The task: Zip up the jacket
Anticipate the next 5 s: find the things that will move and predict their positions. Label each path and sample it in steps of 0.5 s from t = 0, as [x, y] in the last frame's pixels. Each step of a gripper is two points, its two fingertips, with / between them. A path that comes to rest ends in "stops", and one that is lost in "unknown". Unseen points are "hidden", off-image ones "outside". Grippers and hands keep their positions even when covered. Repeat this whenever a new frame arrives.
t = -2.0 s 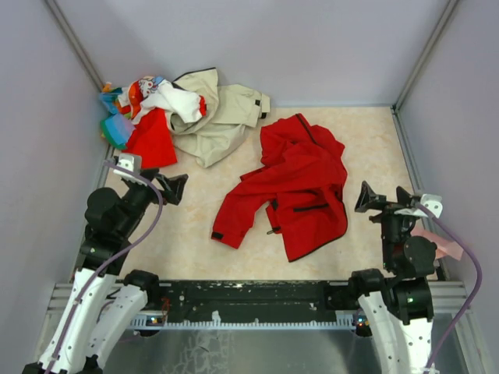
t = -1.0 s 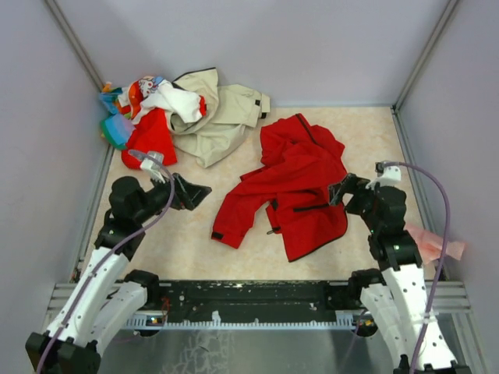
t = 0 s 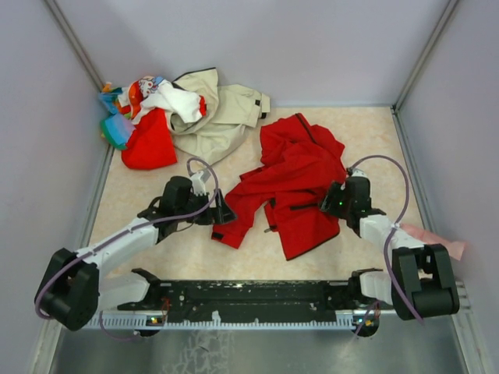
red jacket: [289, 183] [284, 179] [278, 177] [274, 178] [272, 179] [272, 178] [272, 178] [272, 178] [270, 174] [274, 169] [281, 176]
robot's left gripper: [220, 217]/[236, 217] [222, 219]/[238, 219] [218, 207]/[234, 208] [218, 208]/[233, 211] [225, 214]/[240, 217] [241, 218]/[256, 222] [248, 213]/[264, 218] [250, 211]/[267, 216] [261, 203]/[262, 204] [247, 171]/[247, 171] [235, 165]/[235, 165]
robot's right gripper: [319, 204]/[328, 208] [319, 186]/[319, 186] [289, 173]/[289, 173] [250, 191]/[256, 188] [245, 187]/[264, 180] [293, 201]/[316, 199] [319, 206]/[339, 215] [311, 196]/[327, 203] [318, 189]/[319, 189] [337, 154]/[337, 154] [352, 132]/[352, 132]

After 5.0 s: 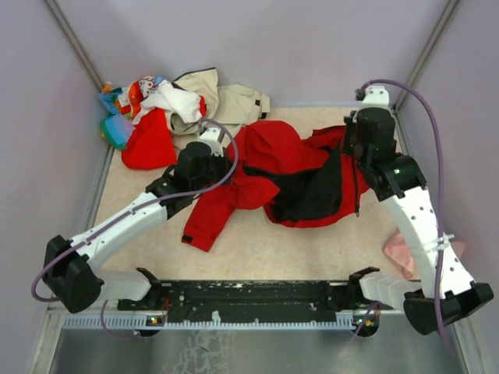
red jacket: [281, 176] [279, 188] [279, 192] [279, 192] [279, 192] [279, 192] [280, 190] [280, 187] stops
robot's left gripper: [235, 166]/[235, 166] [238, 199]/[238, 199] [240, 211]/[240, 211] [239, 211]/[239, 211] [237, 211]/[237, 211] [235, 214]/[235, 214] [237, 205]/[237, 205] [235, 200]/[235, 200] [229, 204]/[229, 204] stops
robot's right gripper: [348, 134]/[348, 134] [302, 185]/[302, 185] [287, 197]/[294, 195] [280, 181]/[296, 174] [264, 184]/[280, 175] [284, 163]/[284, 163] [280, 121]/[280, 121] [288, 126]/[295, 121] [308, 105]/[319, 101] [303, 138]/[317, 133] [297, 149]/[311, 143]

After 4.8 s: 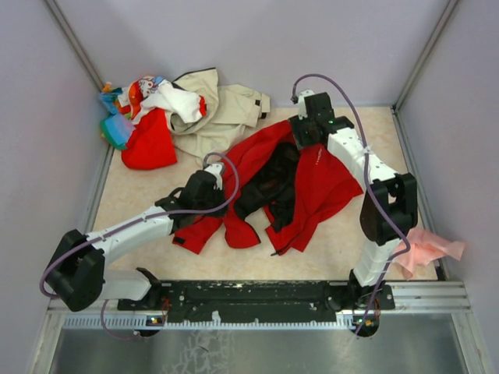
robot's left gripper: [227, 206]/[227, 206] [227, 207]/[227, 207] [226, 207]/[226, 207] [229, 202]/[229, 202] [217, 196]/[231, 197] [220, 202]/[236, 205] [225, 228]/[241, 234] [226, 230]/[242, 235] [217, 232]/[227, 234] [212, 229]/[214, 229] [212, 229]/[212, 229]
robot's right gripper: [299, 143]/[313, 138] [298, 147]/[309, 143] [306, 117]/[306, 117] [308, 100]/[308, 99] [313, 116]/[327, 113] [310, 156]/[329, 154] [291, 211]/[309, 209] [281, 225]/[299, 223] [279, 226]/[297, 222] [270, 200]/[291, 196] [267, 158]/[286, 161]

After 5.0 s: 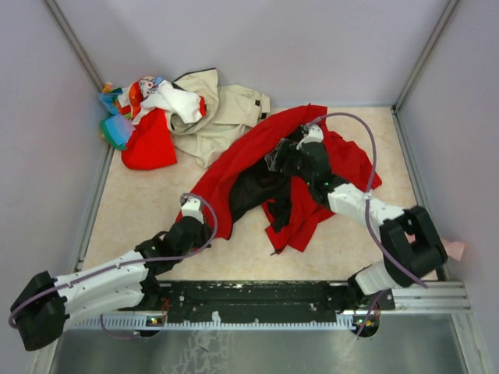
robot's left gripper: [212, 229]/[212, 229] [213, 229]/[213, 229] [218, 228]/[218, 228] [231, 228]/[231, 228] [229, 240]/[229, 240] [228, 238]/[234, 240] [221, 228]/[236, 232] [232, 216]/[249, 221] [251, 206]/[268, 212] [257, 188]/[274, 192] [253, 203]/[269, 208]
robot's right gripper: [266, 157]/[285, 160] [266, 146]/[278, 149] [289, 128]/[289, 128] [305, 119]/[306, 119] [302, 138]/[306, 138] [296, 134]/[308, 132] [296, 157]/[313, 156] [292, 199]/[309, 198] [286, 222]/[302, 220] [295, 221]/[299, 221] [296, 218]/[299, 218]

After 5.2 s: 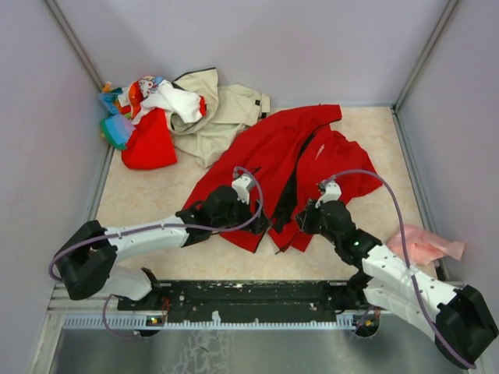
robot's left gripper: [255, 215]/[270, 222] [268, 229]/[281, 239] [273, 229]/[285, 238] [277, 229]/[288, 236] [280, 230]/[286, 234] [279, 234]/[279, 234] [270, 230]/[270, 230] [268, 228]/[268, 228] [267, 227]/[267, 227] [261, 226]/[265, 229] [262, 232]/[265, 233]
robot's right gripper: [295, 216]/[297, 216] [290, 209]/[291, 209] [283, 210]/[284, 210] [280, 211]/[281, 211] [274, 217]/[275, 217] [274, 217]/[280, 216] [272, 224]/[279, 222] [265, 235]/[271, 232] [265, 234]/[265, 234] [263, 236]/[263, 236] [261, 240]/[261, 240]

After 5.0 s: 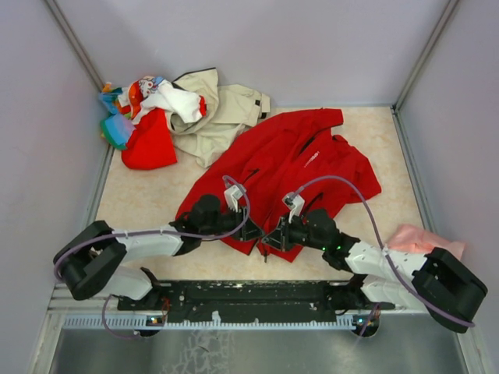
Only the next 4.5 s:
robot's left gripper: [262, 232]/[265, 233] [264, 232]/[264, 232] [264, 231]/[264, 231] [263, 234]/[264, 234] [253, 234]/[259, 237] [253, 239]/[257, 241] stops

